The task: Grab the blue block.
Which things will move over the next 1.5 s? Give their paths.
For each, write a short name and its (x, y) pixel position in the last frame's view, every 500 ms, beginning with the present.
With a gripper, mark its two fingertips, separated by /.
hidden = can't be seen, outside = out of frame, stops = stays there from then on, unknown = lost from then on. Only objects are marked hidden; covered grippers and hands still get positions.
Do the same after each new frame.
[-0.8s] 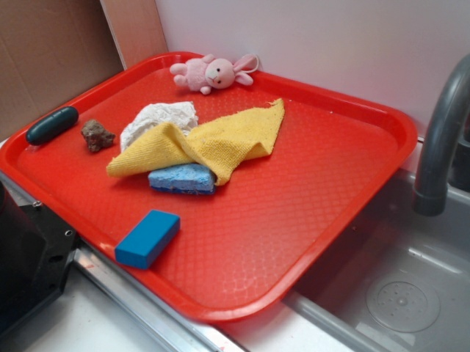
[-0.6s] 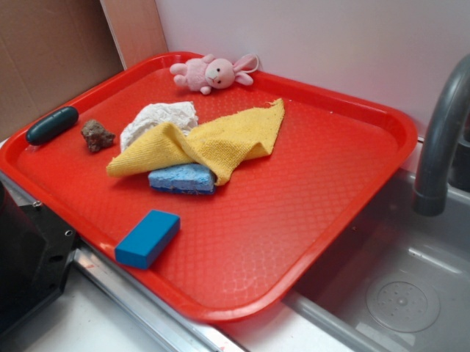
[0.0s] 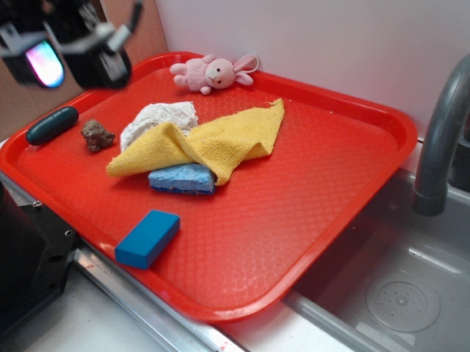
blue block: (148, 239) (149, 238) (155, 234) (162, 230)
robot's right gripper: (54, 76)/(104, 75) (118, 176)/(174, 175) (142, 230)/(199, 237) (150, 248)/(192, 259)

